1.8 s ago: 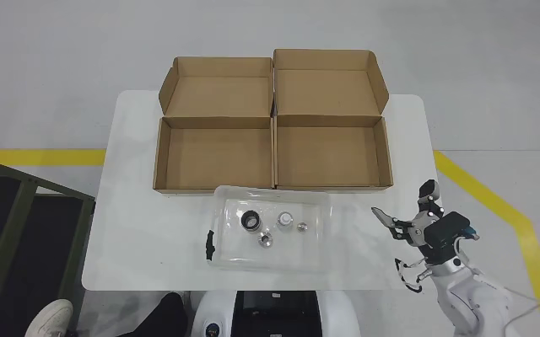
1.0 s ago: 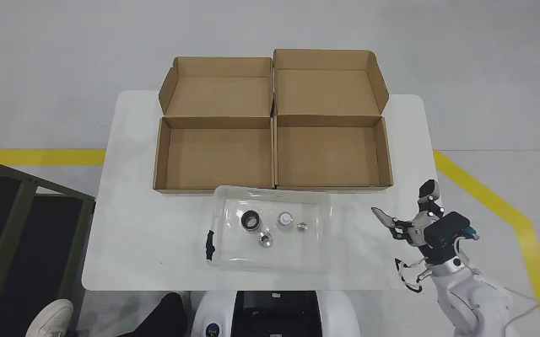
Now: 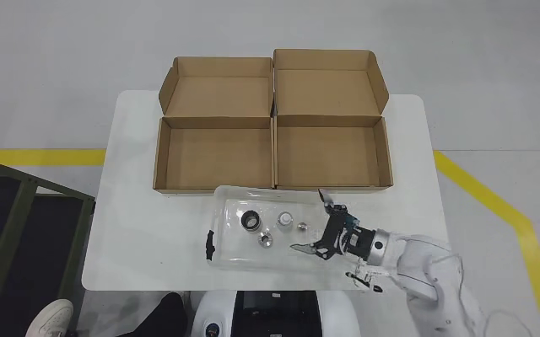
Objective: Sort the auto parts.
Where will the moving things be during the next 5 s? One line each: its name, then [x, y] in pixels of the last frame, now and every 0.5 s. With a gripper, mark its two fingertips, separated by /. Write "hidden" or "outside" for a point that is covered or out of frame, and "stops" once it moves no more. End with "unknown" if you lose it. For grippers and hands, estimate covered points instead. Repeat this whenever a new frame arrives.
white spray bottle: [285, 221] [285, 221] [285, 221] [285, 221] [284, 222] [282, 222] [280, 211] [297, 191] [319, 178] [321, 171] [311, 165]
robot's right gripper: [291, 250]/[315, 192] [278, 251]/[297, 195] [275, 252]/[291, 200] [276, 239]/[287, 206] [277, 228]/[282, 212] [276, 231]/[281, 212] [272, 219]/[279, 198] [293, 195]/[301, 172] [318, 190]/[324, 164] [329, 182]/[333, 157] [305, 173]/[314, 153]

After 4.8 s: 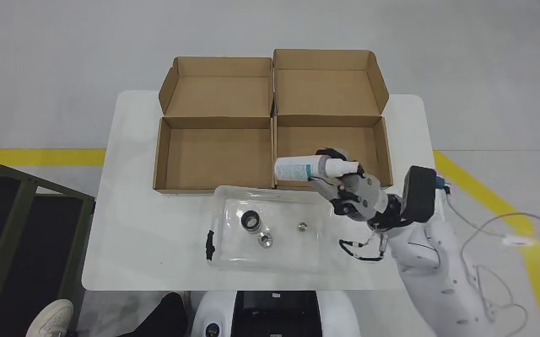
white spray bottle: [315, 168] [306, 161] [299, 156] stops
robot's right gripper: [311, 177]/[319, 153] [302, 165]/[312, 149] [291, 159]/[301, 146] [290, 153]/[301, 143] [290, 153]/[301, 143] [286, 159]/[304, 143] [281, 165]/[318, 128] [272, 191]/[308, 137] [266, 237]/[288, 177] [280, 259]/[291, 200] [289, 257]/[300, 202]

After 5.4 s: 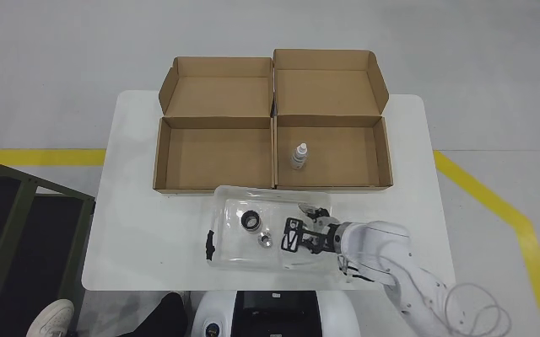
small yellowish part with metal top: [302, 227] [302, 227] [300, 221] [295, 209] [289, 196] [299, 179] [310, 181] [294, 187] [324, 168] [334, 158] [327, 159]
robot's right gripper: [296, 246]/[305, 205] [299, 238]/[304, 212] [294, 229]/[295, 221] [276, 221]/[279, 212] [269, 204]/[273, 192] [295, 184]/[301, 169] [307, 188]/[313, 171] [291, 192]/[296, 181] [323, 167]/[329, 159] [326, 157]/[331, 151] [319, 160]/[324, 154]

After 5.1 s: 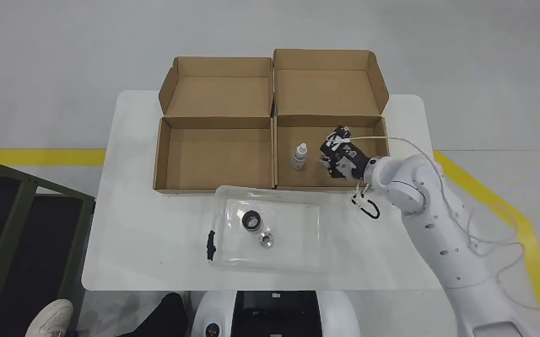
robot's right gripper: [319, 160]/[324, 154] [317, 161]/[322, 156] [305, 170]/[329, 136] [298, 204]/[321, 153] [280, 247]/[296, 189] [274, 256]/[284, 202] [273, 258]/[280, 212] [266, 257]/[269, 225] [260, 260]/[263, 229] [260, 249]/[262, 232] [257, 252]/[259, 233]

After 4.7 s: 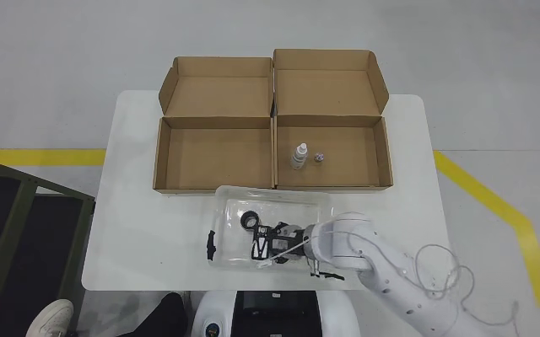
silver metal fitting: hidden [257, 236] [245, 218] [254, 194] [262, 174] [262, 174] [240, 173] [227, 169] hidden hidden hidden
robot's right gripper: [260, 251]/[261, 234] [252, 245]/[255, 226] [237, 227]/[242, 205] [236, 207]/[243, 184] [257, 180]/[266, 155] [253, 184]/[262, 159] [228, 183]/[236, 162] [218, 176]/[226, 158] [212, 167]/[220, 152] stops

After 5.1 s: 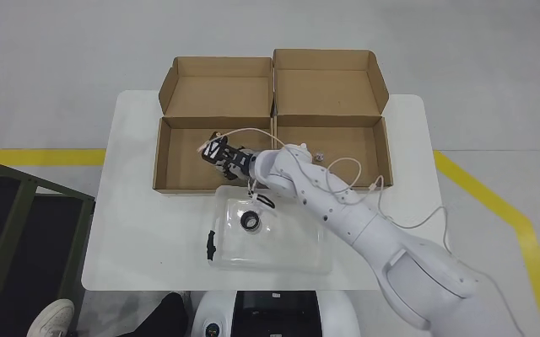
dark hollow metal cylinder: [250, 221] [250, 221] [250, 221] hidden hidden hidden [249, 221] [244, 212] [239, 203] [234, 193] [243, 174]
robot's right gripper: [217, 167]/[224, 153] [208, 169]/[220, 146] [203, 192]/[213, 163] [230, 234]/[236, 197] [247, 238]/[254, 195] [247, 241]/[255, 197] [243, 234]/[248, 208] [238, 234]/[243, 210] [232, 228]/[239, 200] [226, 206]/[236, 173] [228, 194]/[242, 154]

